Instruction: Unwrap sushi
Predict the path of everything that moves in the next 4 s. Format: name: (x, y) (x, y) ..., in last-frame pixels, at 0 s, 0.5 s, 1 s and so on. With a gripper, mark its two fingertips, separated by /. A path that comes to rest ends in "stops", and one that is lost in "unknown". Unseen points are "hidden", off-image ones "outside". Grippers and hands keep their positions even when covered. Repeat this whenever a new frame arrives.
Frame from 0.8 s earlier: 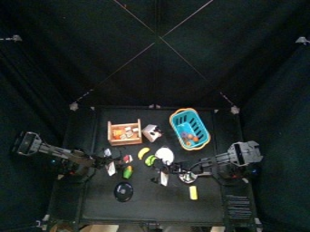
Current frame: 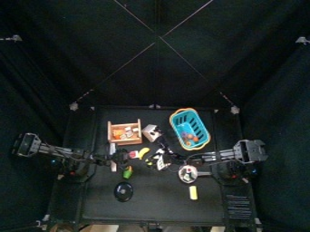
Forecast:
red and white toy sushi with black wrap: (134, 155) (137, 155) (143, 155) (145, 155) (145, 155) (145, 155) (145, 155) (143, 155) (141, 154)
left gripper: (133, 151)/(133, 158) (136, 151)/(136, 158) (141, 152)/(141, 159) (144, 153)/(144, 159) (144, 153)/(144, 159) (144, 153)/(144, 159) (143, 153)/(143, 159) (142, 152)/(142, 159) (140, 151)/(140, 158)
right gripper: (155, 147)/(145, 163) (153, 148)/(145, 162) (149, 149)/(143, 162) (146, 150)/(143, 161) (145, 152)/(143, 159) (145, 153)/(144, 158) (145, 155)/(144, 157) (146, 154)/(145, 157) (149, 153)/(148, 156)

